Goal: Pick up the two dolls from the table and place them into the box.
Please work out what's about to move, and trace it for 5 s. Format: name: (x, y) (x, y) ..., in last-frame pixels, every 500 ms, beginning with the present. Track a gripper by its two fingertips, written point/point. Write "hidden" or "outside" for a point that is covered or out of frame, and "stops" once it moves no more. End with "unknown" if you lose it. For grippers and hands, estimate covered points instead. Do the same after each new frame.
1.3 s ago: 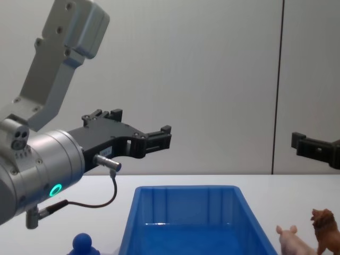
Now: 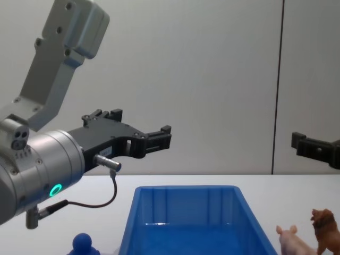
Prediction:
brown toy lion: (330, 235) (330, 235) (330, 235) (330, 235) (330, 235) (331, 235) (324, 213) (296, 170) (251, 155) (165, 243) (167, 243)
robot's right gripper: (294, 139)/outside (308, 155)/outside (322, 197)/outside (330, 237)/outside outside outside (320, 234)/(333, 230) (294, 183)/(306, 180) (243, 171)/(255, 168) (214, 182)/(240, 174) (227, 171)/(267, 161)

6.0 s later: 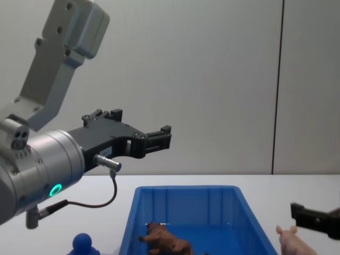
brown toy lion: (167, 243) (167, 243) (167, 243) (167, 243) (167, 243) (167, 243) (167, 243) (173, 242) (177, 242) stops
pink toy pig: (296, 247) (296, 247) (296, 247) (294, 237) (291, 222) (270, 206) (236, 189) (226, 225) (228, 253) stops
robot's right gripper: (291, 209)/(339, 199) (291, 242)/(339, 230) outside/(327, 247) (288, 253)/(310, 247) (286, 230)/(303, 226) (268, 188)/(284, 184) (226, 173)/(241, 171) (201, 182)/(227, 179) (211, 172)/(252, 166) (248, 159)/(293, 153) (265, 153)/(313, 148)

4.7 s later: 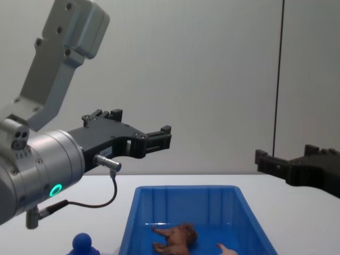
round blue toy: (83, 249) (83, 249) (83, 249) (83, 249) (83, 249) (81, 249) (81, 243) (97, 202) (133, 183) (183, 246) hidden
robot's left gripper: (119, 115)/(164, 131) (108, 119)/(153, 135) (72, 152)/(118, 166) (57, 192)/(101, 205) (58, 219)/(98, 231) (69, 235)/(90, 242) (77, 230)/(88, 233) (91, 185)/(99, 188) (129, 148)/(135, 151) (166, 130)/(191, 138) (175, 123)/(214, 134)
robot's right gripper: (257, 156)/(304, 150) (268, 152)/(315, 147) (271, 151)/(319, 146) stops

